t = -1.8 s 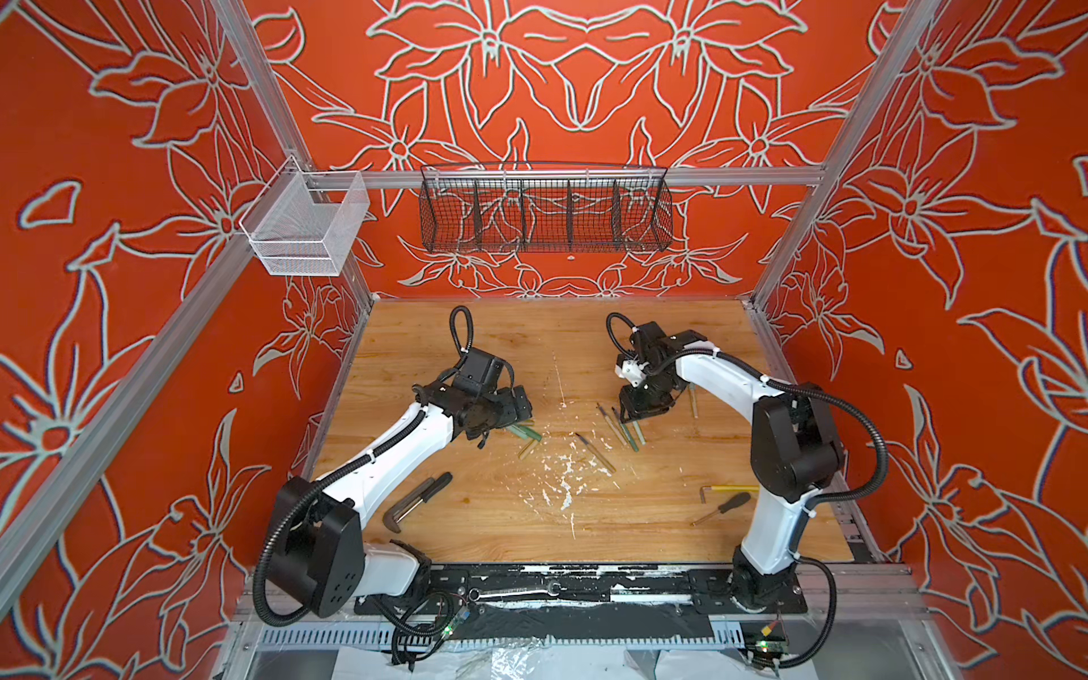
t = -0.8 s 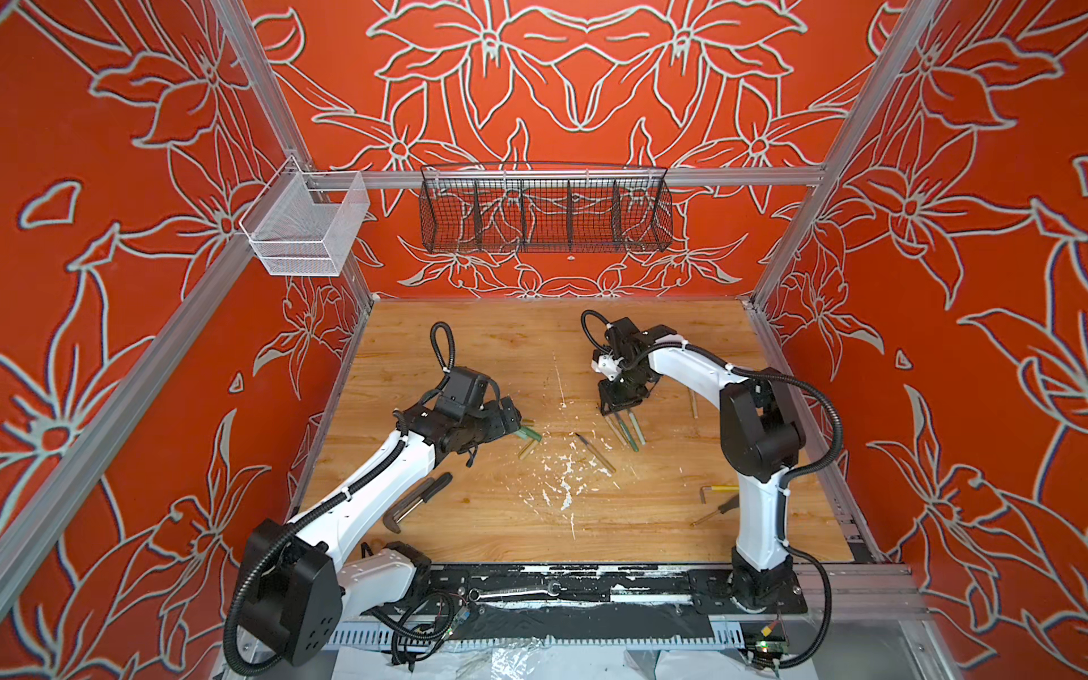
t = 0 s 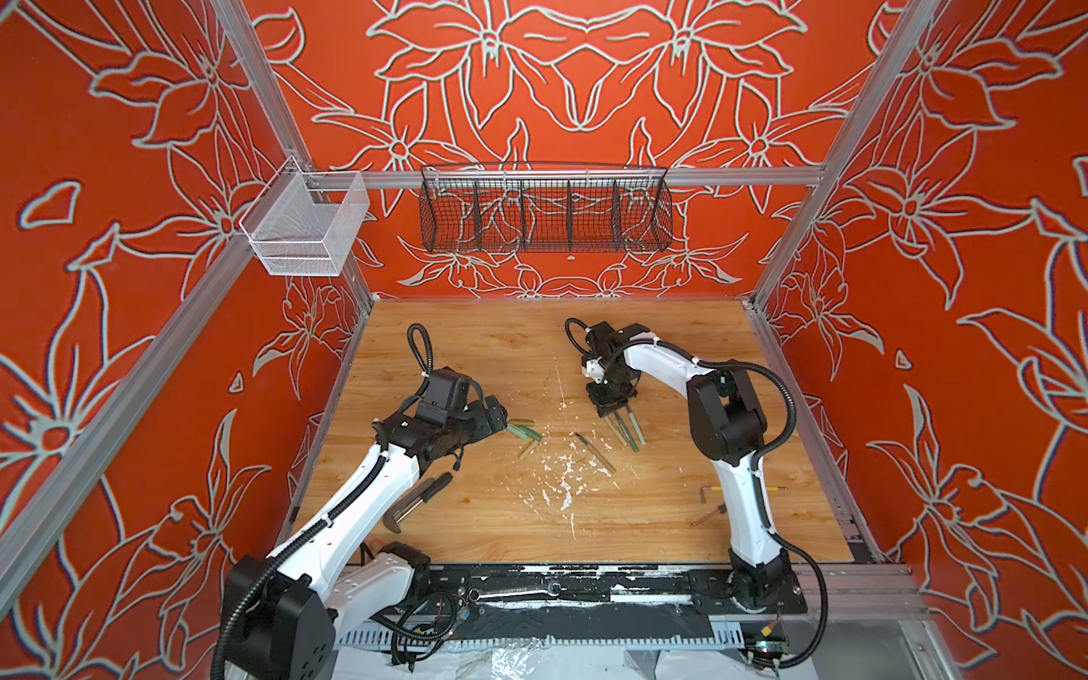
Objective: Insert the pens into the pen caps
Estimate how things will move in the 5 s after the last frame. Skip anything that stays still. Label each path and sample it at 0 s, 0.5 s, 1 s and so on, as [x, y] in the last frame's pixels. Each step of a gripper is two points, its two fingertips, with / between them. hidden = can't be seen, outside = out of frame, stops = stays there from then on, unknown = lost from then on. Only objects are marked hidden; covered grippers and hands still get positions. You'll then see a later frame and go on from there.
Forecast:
cream pen: [612, 425] [576, 400] [542, 378] [534, 374] [531, 373] [508, 388] [472, 414] [466, 424] [461, 434] stops
left gripper: [507, 423]/[493, 398] [524, 408]/[515, 392] [539, 393]/[535, 386] [541, 383]/[537, 378] [539, 381]/[536, 375] [518, 396]/[515, 389] [482, 425]/[481, 418] [478, 436]/[476, 429] [474, 447]/[472, 441] stops
right gripper: [600, 416]/[605, 413] [566, 385]/[571, 386] [535, 356]/[538, 361] [526, 352]/[530, 357] [523, 350]/[526, 356] [518, 367]/[522, 373] [515, 400]/[520, 405] [511, 416]/[517, 420] [508, 433]/[514, 435] stops

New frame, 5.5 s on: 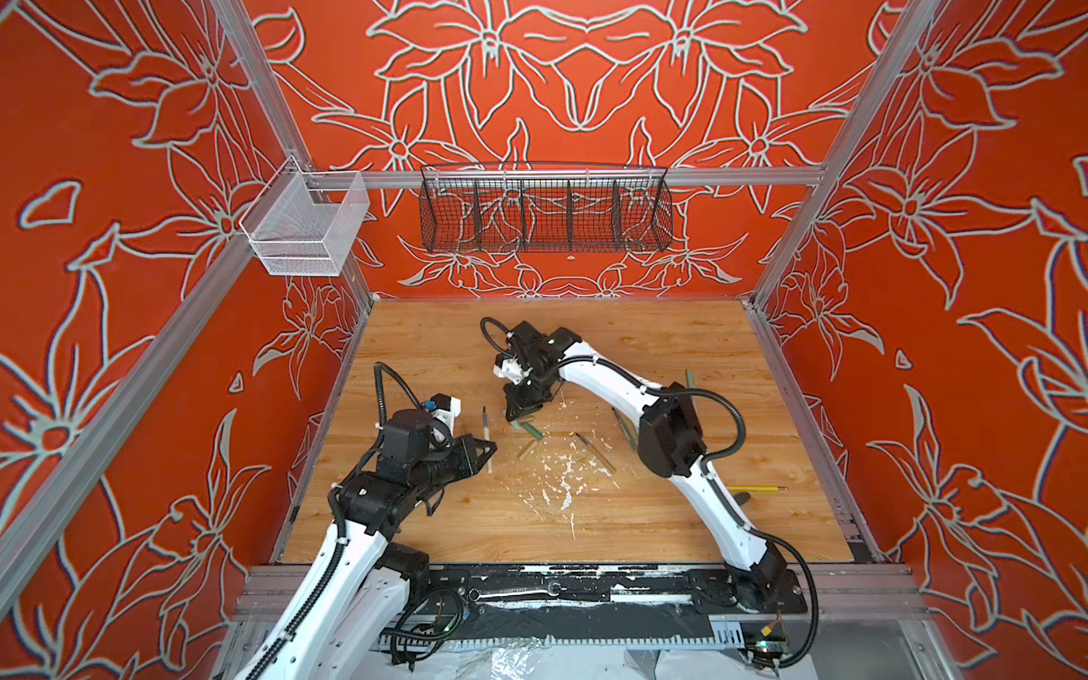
cream pen: [486, 439] [512, 442] [511, 439] [506, 438] [502, 437] [500, 433] [497, 429] stops
light green pen cap: [513, 422] [518, 387] [508, 384] [505, 384] [503, 384] [494, 382] [486, 381] stops
left gripper: [496, 450]/[495, 444] [520, 452]/[519, 447] [519, 449]/[517, 443] [515, 448]/[513, 441] [511, 447]/[509, 440] [509, 443]/[507, 438] stops
right gripper: [507, 418]/[512, 420] [513, 381]/[516, 385] [503, 376]/[507, 381] [500, 376]/[503, 382] [498, 377]/[502, 382] [489, 375]/[492, 380] [481, 374]/[484, 379] stops

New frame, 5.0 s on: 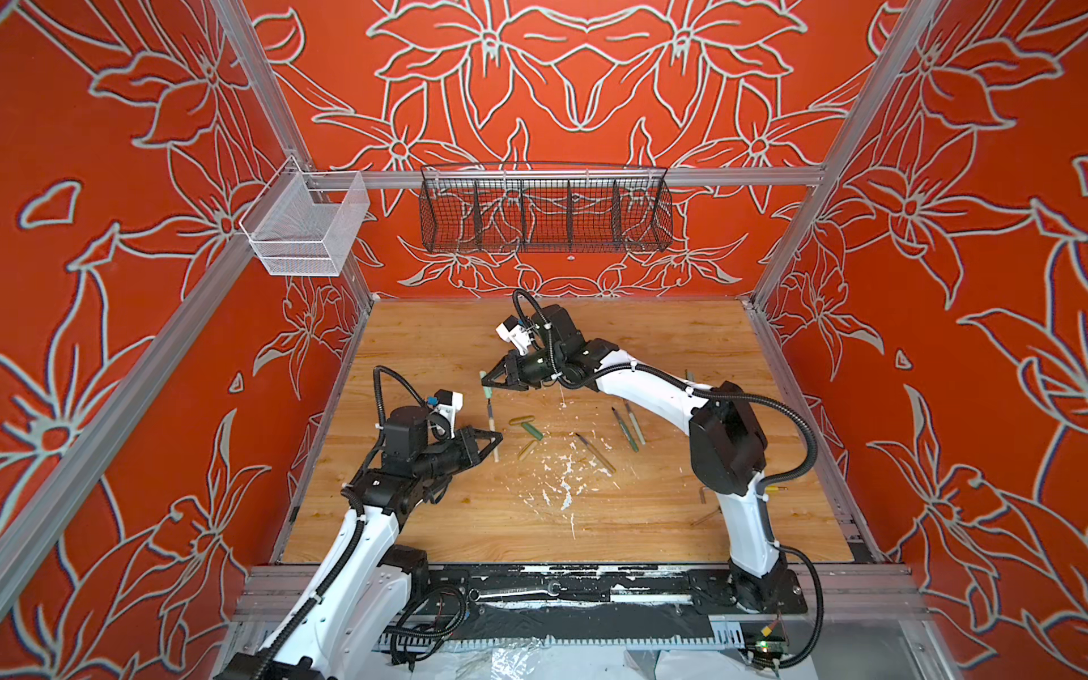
cream pen: [491, 428] [490, 430] [489, 429] [487, 421] [487, 402] [495, 376] [491, 376] [503, 369] [595, 369] [665, 393] [685, 400]
light green pen cap: [486, 386] [486, 388] [483, 391] [477, 391] [477, 376] [481, 352] [479, 350] [493, 343] [592, 350] [660, 379] [680, 387]
left gripper: [501, 440]/[500, 433] [500, 440]/[498, 435] [498, 439]/[497, 433] [495, 428]/[493, 422] [496, 408]/[494, 401] [505, 381]/[501, 376] [501, 379]/[498, 372] [491, 357]/[488, 350] [488, 386]/[484, 379] stops
right gripper: [479, 379]/[483, 384] [479, 381]/[483, 386] [477, 386]/[480, 391] [471, 386]/[475, 391] [471, 371]/[475, 377] [476, 347]/[479, 354] [474, 345]/[478, 352] [488, 342]/[491, 347] [587, 347]/[592, 350] [654, 376]/[662, 377] [656, 386]/[665, 385]

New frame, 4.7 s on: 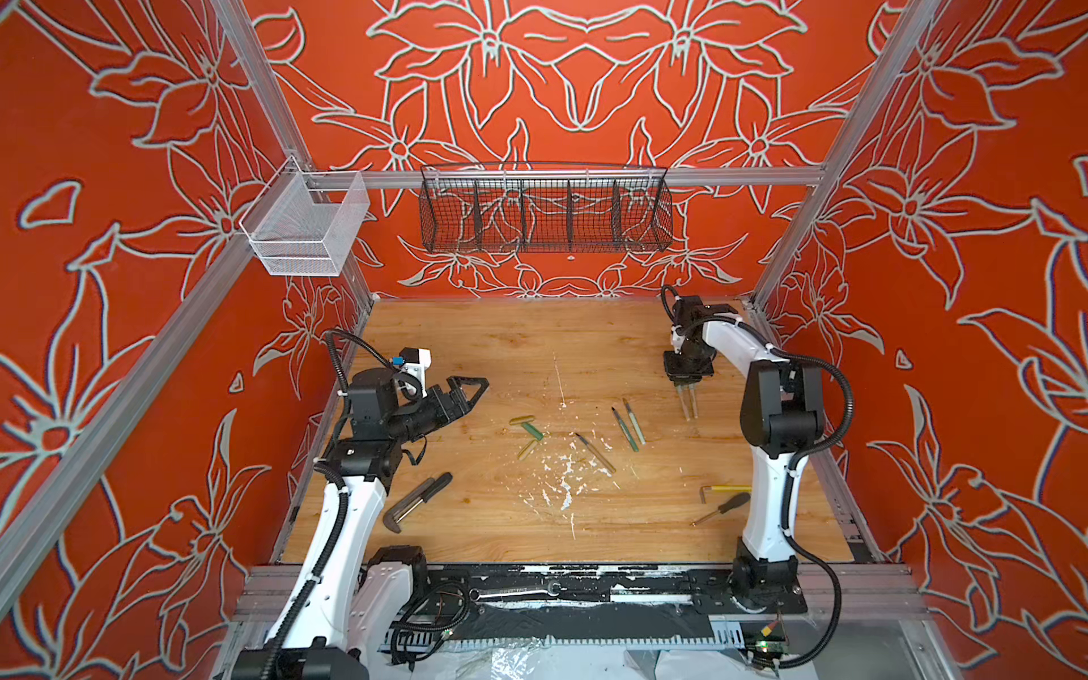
beige pen: [634, 423] [634, 423] [634, 423] [634, 423] [633, 423] [615, 413] [579, 392] [557, 375] [524, 381] [477, 405] [455, 421]
left gripper: [488, 386]/[484, 379] [488, 387]/[484, 380] [489, 389]/[485, 382] [490, 391]/[486, 382] [501, 399]/[497, 390] [527, 404]/[523, 396] [552, 396]/[550, 388] [565, 387]/[564, 381] [536, 394]/[533, 388] [491, 419]/[488, 412] [470, 437]/[467, 430]
right gripper: [672, 382]/[680, 382] [646, 388]/[655, 387] [628, 399]/[638, 397] [624, 410]/[634, 408] [623, 411]/[632, 409] [606, 398]/[612, 398] [571, 372]/[574, 377] [551, 353]/[552, 360] [543, 365]/[547, 372] [521, 410]/[527, 415] [512, 440]/[519, 444]

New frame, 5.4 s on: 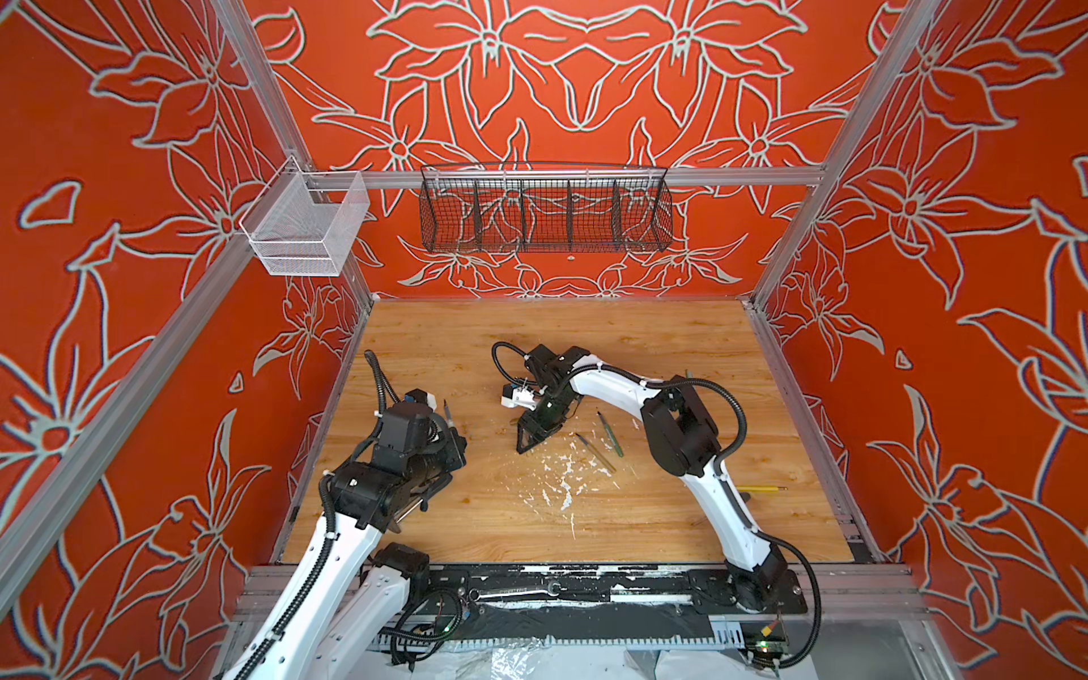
beige pen: [451, 427] [456, 421] [461, 409] [461, 400] [465, 404] [498, 423] [538, 435] [548, 432] [549, 428] stops
tan pen cap: [525, 449] [525, 449] [526, 448] [528, 447] [527, 444] [539, 409] [551, 383] stops
left gripper: [466, 445]/[462, 439] [471, 438]/[467, 431] [474, 423]/[471, 416] [474, 413]/[471, 407] [479, 417]/[476, 410] [511, 436]/[508, 429] [550, 448]/[547, 441] [559, 444]/[556, 438] [561, 439]/[558, 434] [560, 435]/[556, 430] [557, 430]/[553, 425]
right gripper: [517, 449]/[524, 452] [518, 448]/[525, 450] [520, 443]/[527, 443] [520, 442]/[527, 440] [518, 439]/[525, 438] [532, 402]/[538, 404] [546, 375]/[551, 378] stops

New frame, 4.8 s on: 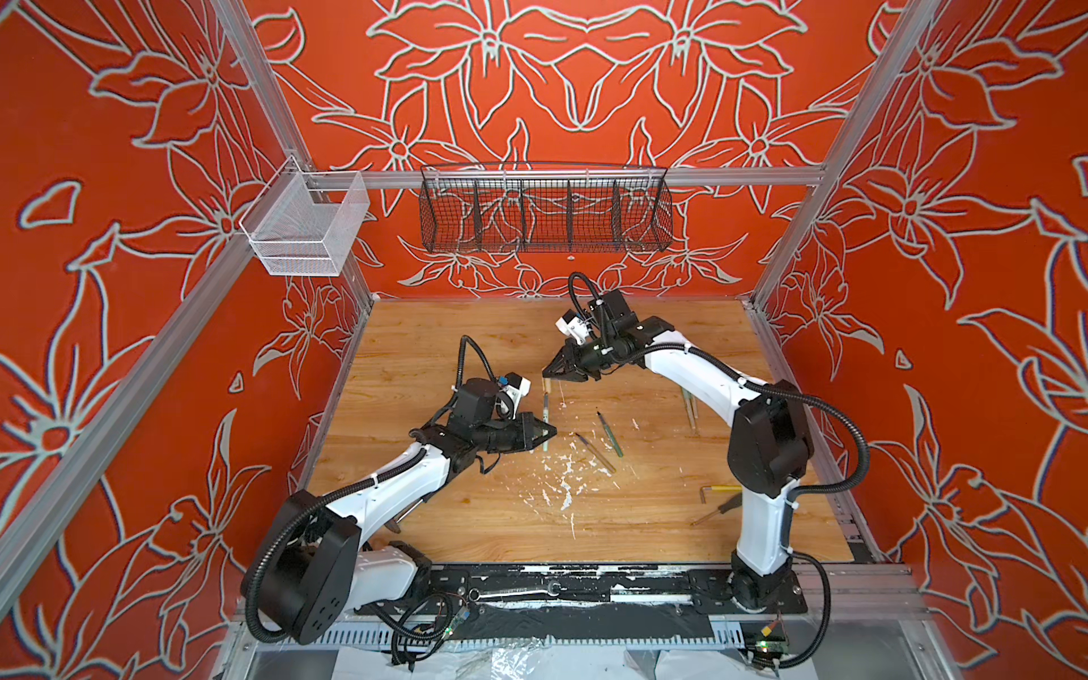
beige pen: [546, 422] [543, 416] [541, 402] [542, 380] [544, 373] [541, 372] [542, 370] [550, 399] [597, 405] [653, 403] [682, 407]
tan pen cap: [546, 382] [541, 380] [538, 375] [540, 356] [541, 351] [538, 352] [540, 346] [546, 374] [592, 381] [647, 382] [676, 388]
left gripper: [558, 432]/[554, 427] [555, 425]/[552, 420] [553, 410]/[549, 404] [554, 392]/[551, 385] [554, 384]/[552, 377] [553, 382]/[551, 376] [555, 378]/[552, 373] [541, 349]/[538, 342] [535, 356]/[531, 348] [531, 374]/[528, 365] [533, 375]/[530, 368]
right gripper: [541, 372]/[546, 377] [536, 370]/[540, 375] [533, 365]/[536, 370] [535, 346]/[539, 351] [534, 341]/[538, 347] [531, 343]/[534, 348] [534, 338]/[538, 343] [541, 364]/[546, 369] [586, 374]/[592, 377] [642, 378]/[648, 379] [669, 386]/[677, 385]

